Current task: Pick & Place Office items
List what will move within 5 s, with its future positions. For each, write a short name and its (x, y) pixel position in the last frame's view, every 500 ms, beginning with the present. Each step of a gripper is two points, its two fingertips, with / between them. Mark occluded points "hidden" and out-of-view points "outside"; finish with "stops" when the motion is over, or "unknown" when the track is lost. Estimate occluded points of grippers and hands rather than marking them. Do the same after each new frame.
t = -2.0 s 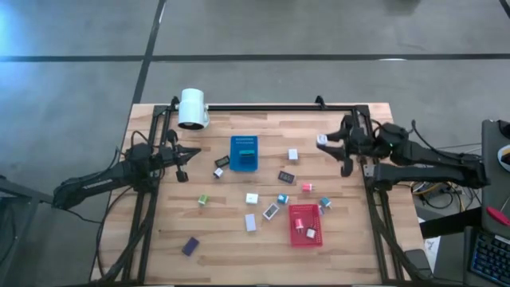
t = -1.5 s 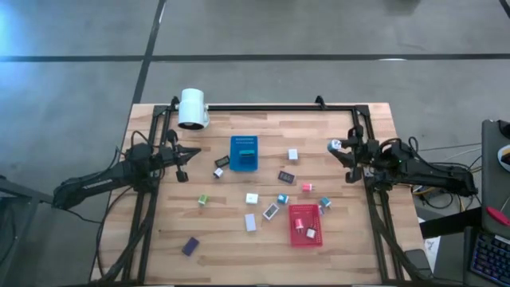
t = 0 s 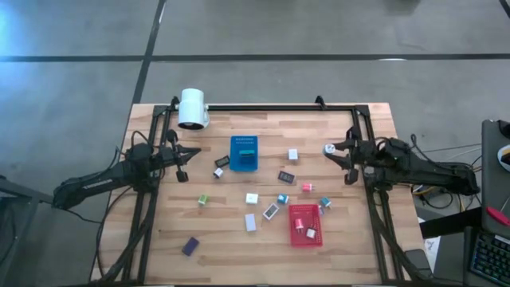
small white charger: (329, 149) (311, 170) hidden hidden hidden hidden hidden (310, 220) stops
right gripper: (329, 145)/(324, 154) (311, 166)/(310, 176) (301, 196)/(304, 205) (302, 209)/(306, 217) (306, 214)/(309, 222) (306, 215)/(312, 224) (301, 208)/(308, 219) (302, 185)/(306, 191) (315, 157)/(315, 159) (324, 150)/(324, 152) (325, 154)/(325, 156)

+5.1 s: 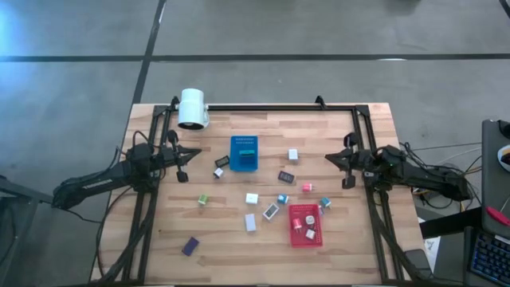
left gripper: (202, 149)/(202, 151) (202, 149)/(202, 151) (198, 144)/(198, 146) (208, 142)/(208, 148) (218, 140)/(217, 150) (224, 147)/(224, 159) (225, 154)/(224, 167) (224, 155)/(224, 167) (222, 157)/(223, 166) (224, 152)/(223, 161) (221, 153)/(219, 162)

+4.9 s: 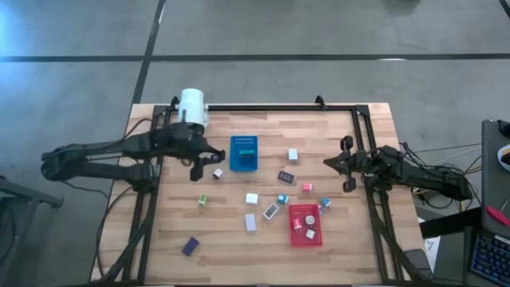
black eraser: (222, 155) (207, 165) (202, 161) (200, 158) (209, 151) (229, 141) hidden hidden hidden hidden hidden
left gripper: (223, 151)/(222, 160) (211, 160)/(209, 170) (204, 156)/(203, 166) (202, 152)/(202, 162) (211, 145)/(211, 155) (234, 137)/(233, 146) (244, 139)/(243, 148) (243, 141)/(243, 150) (243, 142)/(242, 152) (242, 141)/(242, 153) (231, 141)/(231, 146)

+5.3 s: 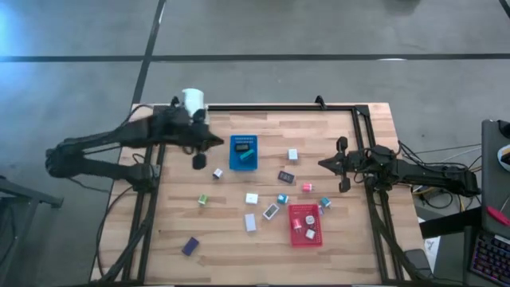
left gripper: (224, 141)/(224, 143) (208, 146)/(208, 148) (204, 154)/(204, 156) (204, 158)/(204, 160) stops
right gripper: (318, 162)/(318, 163) (318, 162)/(318, 163) (318, 162)/(318, 163) (317, 162)/(317, 163) (315, 161)/(315, 163) (312, 152)/(312, 154) (302, 149)/(307, 151) (292, 147)/(302, 150) (287, 148)/(300, 150) stops

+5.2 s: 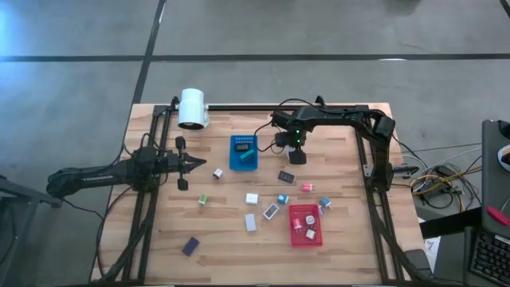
large white charger: (291, 153) (291, 153) (290, 154) (287, 153) (279, 143) (316, 135) (322, 139) (329, 143) (334, 146) (331, 147) (332, 151)
right gripper: (285, 152)/(299, 154) (285, 153)/(297, 155) (285, 153)/(295, 156) (284, 150)/(292, 155) (280, 137)/(280, 151) (318, 128)/(314, 143) (325, 133)/(321, 148) (332, 137)/(327, 152) (337, 141)/(332, 155) (334, 141)/(328, 156) (334, 144)/(331, 160)

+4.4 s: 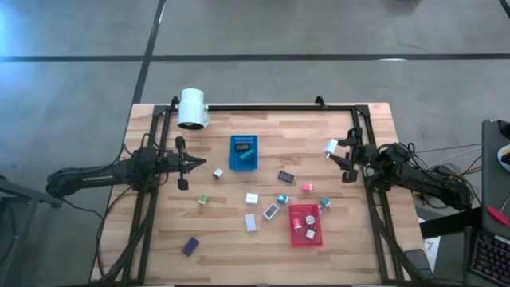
large white charger: (331, 147) (332, 150) (325, 164) (312, 181) hidden hidden hidden hidden hidden (300, 234) (300, 234)
right gripper: (334, 141)/(328, 155) (334, 143)/(330, 159) (326, 156)/(326, 173) (309, 183)/(312, 198) (300, 211)/(306, 222) (296, 224)/(304, 234) (296, 227)/(305, 237) (300, 211)/(306, 219) (304, 190)/(308, 197) (308, 169)/(309, 174) (312, 160)/(312, 162)

